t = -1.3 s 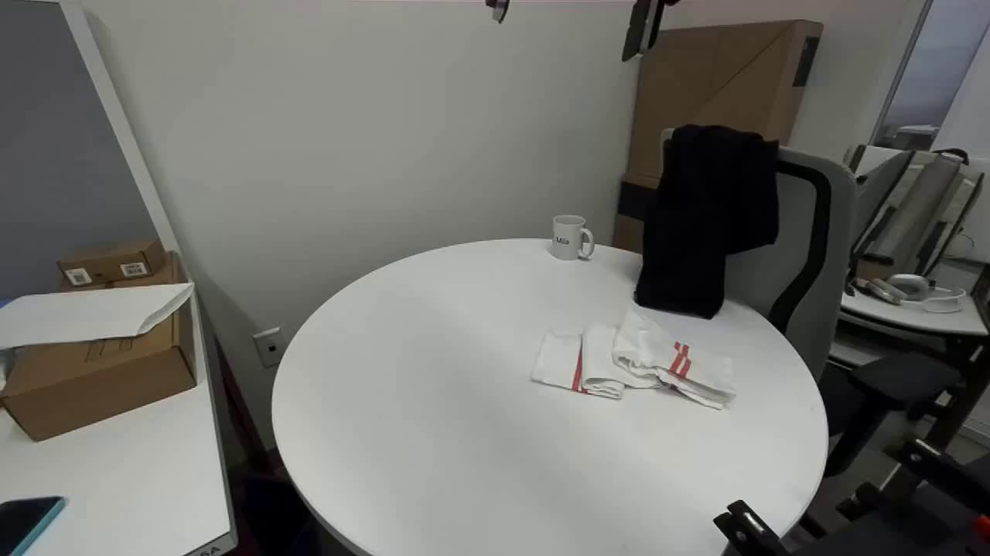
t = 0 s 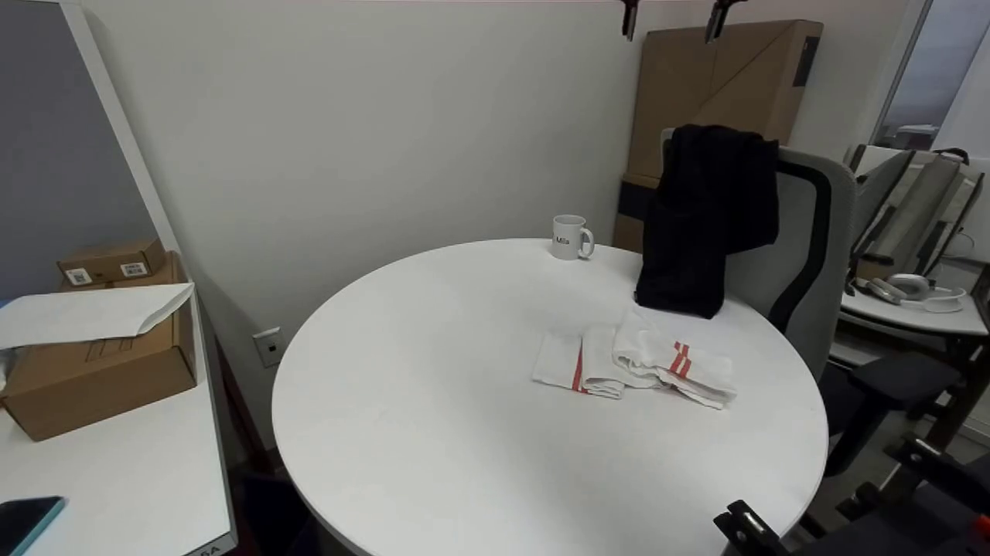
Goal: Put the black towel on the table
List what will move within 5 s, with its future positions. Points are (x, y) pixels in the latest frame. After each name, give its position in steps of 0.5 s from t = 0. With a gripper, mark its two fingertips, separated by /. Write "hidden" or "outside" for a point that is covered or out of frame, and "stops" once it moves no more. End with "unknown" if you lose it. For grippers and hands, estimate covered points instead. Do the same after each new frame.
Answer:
black towel: (704, 215) (704, 215) (704, 215) (704, 215) (704, 215) (704, 215) (704, 215) (705, 215) (703, 208) (696, 176) (626, 131)
gripper: (704, 41)/(632, 39) (791, 66)/(719, 76) (845, 100)/(769, 112) (790, 121)/(724, 129) (759, 102)/(701, 115) (779, 118)/(724, 132) (766, 139)/(725, 147) (744, 143)/(734, 145) (731, 122)/(731, 122) (718, 50)/(718, 50) outside

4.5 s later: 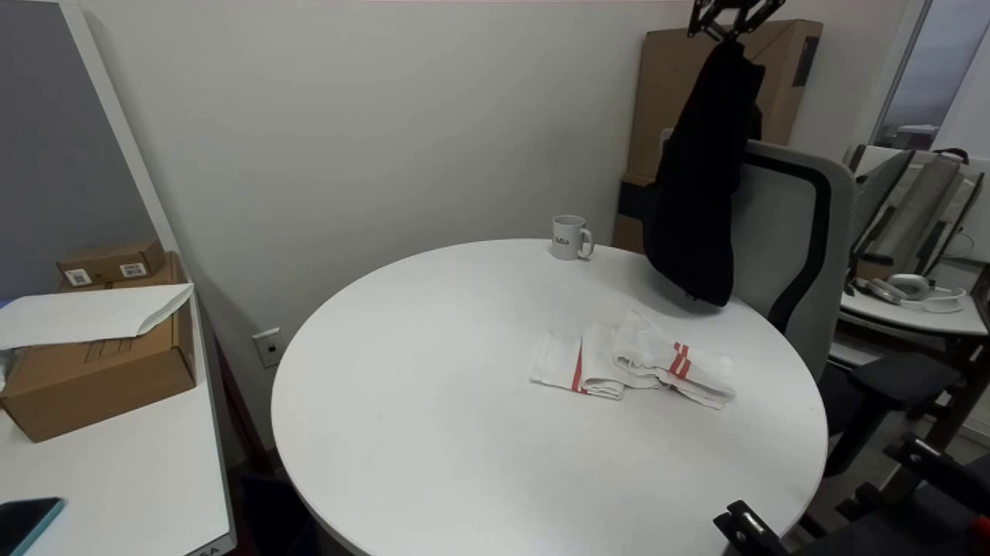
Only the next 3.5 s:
black towel: (701, 179) (631, 134) (578, 157) (532, 184) (501, 211) (444, 265) (404, 336) (396, 371)
gripper: (721, 55)/(721, 55) outside outside (527, 17)/(527, 17) (504, 66)/(504, 66) (394, 103)/(391, 103) (298, 93)/(240, 79) (358, 71)/(269, 40)

